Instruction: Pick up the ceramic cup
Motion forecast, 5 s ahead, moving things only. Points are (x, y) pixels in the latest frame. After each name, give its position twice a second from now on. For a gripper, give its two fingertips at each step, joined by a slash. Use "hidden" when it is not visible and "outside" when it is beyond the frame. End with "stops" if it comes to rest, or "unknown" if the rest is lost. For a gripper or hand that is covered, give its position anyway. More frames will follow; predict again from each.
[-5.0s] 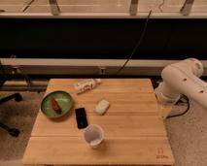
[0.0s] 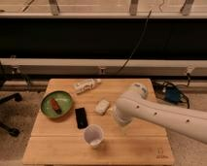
translucent white cup: (94, 136) (94, 136) (94, 136) (94, 136) (94, 136) (94, 136) (94, 136) (94, 136) (94, 136) (95, 137) (97, 132)
robot's right gripper: (122, 136)/(108, 114) (117, 138)/(102, 118) (112, 140)/(96, 121) (116, 142)/(100, 121) (119, 152)/(99, 131) (111, 156)/(89, 138) (109, 155)/(87, 138) (109, 155)/(88, 138) (104, 152)/(93, 143) (100, 147)/(98, 145) (104, 138)/(103, 137)

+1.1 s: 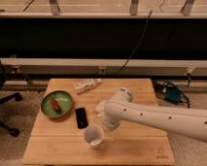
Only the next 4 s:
translucent white cup: (94, 136) (94, 136) (94, 136) (94, 136) (94, 136) (94, 136) (94, 136) (95, 137) (97, 132)
robot's right gripper: (112, 140)/(96, 121) (118, 144)/(101, 123) (118, 154)/(97, 132) (110, 156)/(88, 138) (109, 154)/(88, 138) (109, 155)/(88, 139) (103, 151)/(94, 143) (101, 145)/(99, 143) (105, 137)/(104, 136)

